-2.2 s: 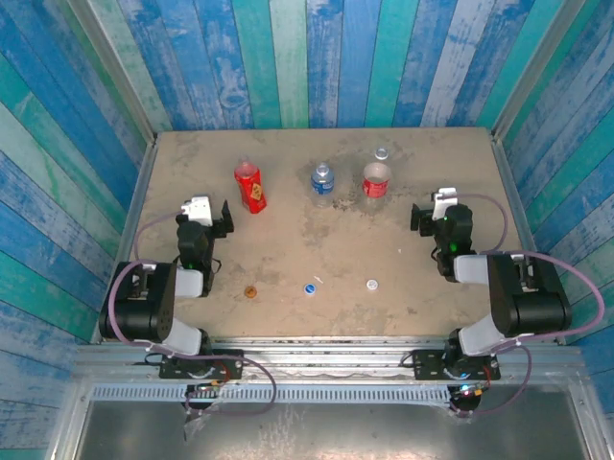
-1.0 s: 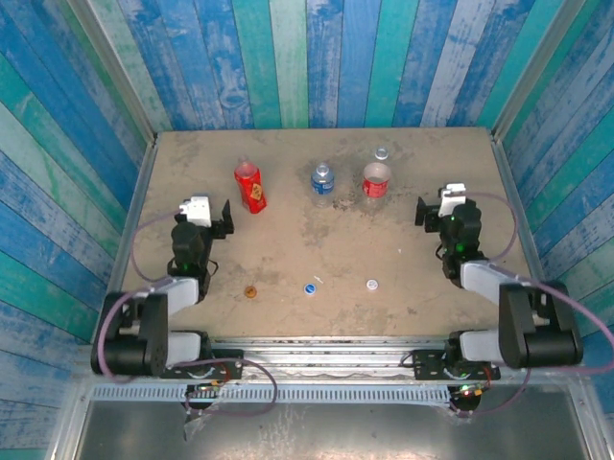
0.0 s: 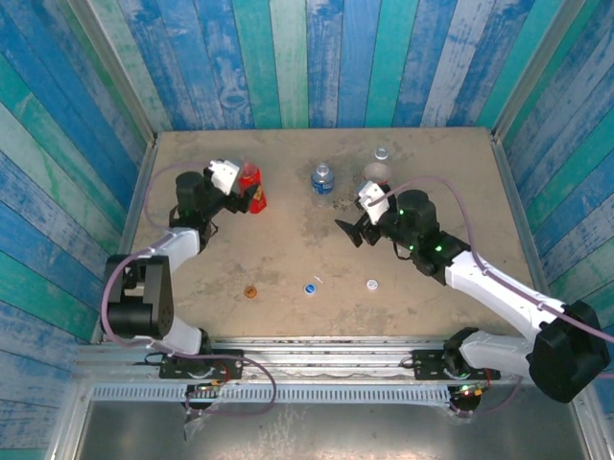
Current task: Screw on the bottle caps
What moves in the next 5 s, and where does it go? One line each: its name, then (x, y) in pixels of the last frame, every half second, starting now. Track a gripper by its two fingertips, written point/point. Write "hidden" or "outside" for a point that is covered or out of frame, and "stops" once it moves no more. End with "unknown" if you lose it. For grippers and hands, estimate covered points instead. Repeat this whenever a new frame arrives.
red and gold labeled bottle: (249, 187) (249, 187) (249, 187) (249, 190) (249, 190) (250, 190) (250, 192) (279, 207) (304, 222) (311, 228) (312, 229)
orange bottle cap: (250, 291) (250, 291) (250, 291) (250, 291) (250, 291) (253, 291) (267, 287) (322, 265) (349, 256) (353, 253) (353, 253)
robot's left gripper: (231, 168)/(257, 184) (244, 162)/(260, 176) (247, 166)/(260, 177) (246, 170)/(258, 179) (245, 170)/(258, 180) (246, 170)/(258, 180) (247, 172)/(259, 183) (274, 187)/(285, 200) (309, 205)/(317, 220) (312, 207)/(323, 231) (308, 204)/(322, 231)
robot's right gripper: (337, 221)/(361, 192) (326, 229)/(348, 198) (302, 249)/(313, 219) (270, 294)/(270, 271) (260, 304)/(258, 286) (250, 299)/(249, 288) (266, 292)/(266, 283) (324, 267)/(328, 260) (348, 256)/(356, 249) (339, 249)/(358, 232) (337, 246)/(359, 228)

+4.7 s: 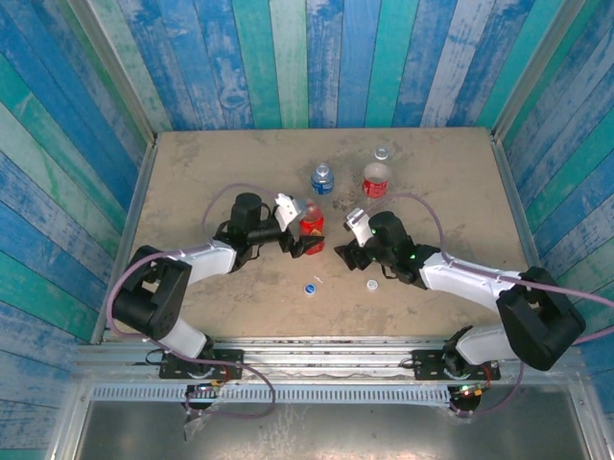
red and gold labeled bottle: (312, 228) (312, 229) (313, 231) (314, 243) stops
orange bottle cap: (353, 253) (353, 253) (353, 253) (353, 253) (353, 253) hidden hidden hidden (324, 215) (317, 218) (312, 220)
robot's left gripper: (310, 210)/(323, 238) (311, 206)/(322, 230) (316, 213)/(322, 229) (316, 227)/(321, 243) stops
robot's right gripper: (337, 249)/(357, 231) (338, 252)/(360, 235) (341, 253)/(363, 237) (355, 241)/(387, 232) (357, 241)/(380, 236) (348, 251)/(362, 247) (350, 252)/(358, 250) (349, 246)/(358, 243) (333, 220)/(341, 215) (309, 221)/(318, 215) (308, 224)/(316, 218)

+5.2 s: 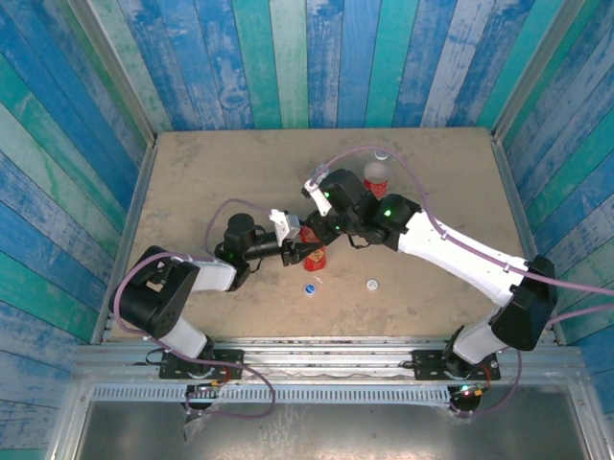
robot's right gripper: (307, 224)/(315, 218) (309, 225)/(317, 219) (306, 223)/(314, 217) (307, 224)/(315, 218) (306, 222)/(314, 216) (307, 222)/(315, 216) (306, 221)/(315, 215) (308, 223)/(317, 217) (306, 235)/(327, 221) (318, 226)/(336, 211) (332, 241)/(336, 210)

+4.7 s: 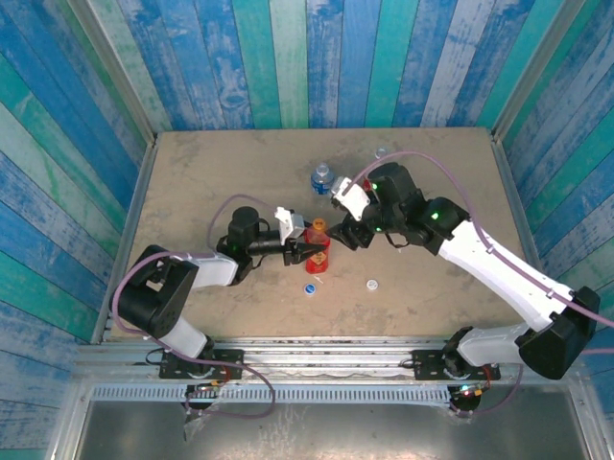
robot's right gripper: (327, 233)/(340, 210) (331, 240)/(331, 212) (324, 235)/(322, 218) (322, 235)/(322, 224) (315, 232)/(323, 226) (315, 240)/(332, 221) (324, 247)/(325, 226) (320, 239)/(321, 230) (312, 236)/(321, 229) (318, 254)/(329, 230) (316, 252)/(320, 229)

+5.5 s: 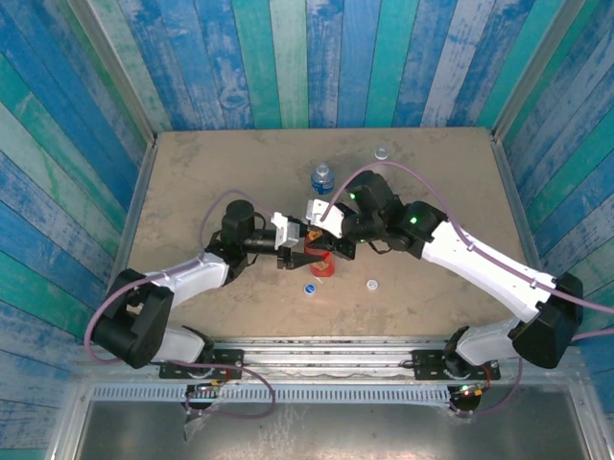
red and gold labeled bottle: (319, 254) (314, 253) (308, 252) (306, 250) (299, 249) (296, 247) stops
robot's left gripper: (325, 236)/(324, 258) (324, 231)/(323, 258) (324, 234)/(323, 261) (323, 238)/(323, 256) (315, 237)/(317, 255) (313, 239)/(315, 256) (309, 231)/(312, 248) (310, 228)/(313, 245) (314, 237)/(315, 255) stops
robot's right gripper: (309, 245)/(310, 234) (312, 243)/(314, 232) (305, 240)/(307, 230) (308, 251)/(313, 222) (319, 252)/(318, 223) (317, 251)/(315, 240) (311, 242)/(316, 233) (309, 252)/(329, 236) (329, 258)/(329, 230) (321, 253)/(318, 243) (319, 250)/(319, 240)

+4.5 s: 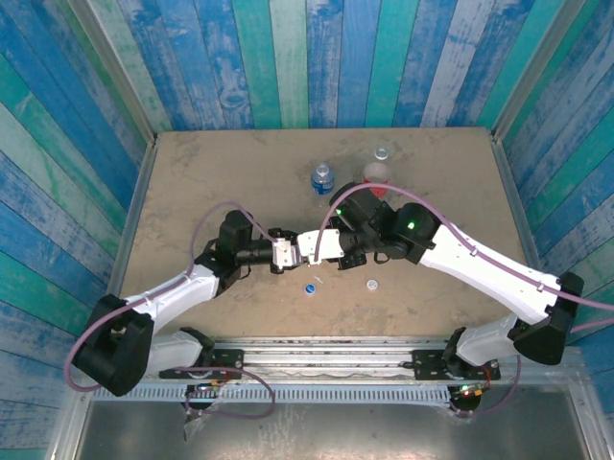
robot's right gripper: (321, 253)/(318, 243) (319, 250)/(319, 240) (314, 239)/(323, 233) (330, 258)/(331, 236) (319, 254)/(318, 246) (311, 244)/(319, 240) (329, 264)/(334, 238) (319, 255)/(315, 239) (316, 250)/(313, 240) (311, 243)/(317, 236) (315, 253)/(326, 231)

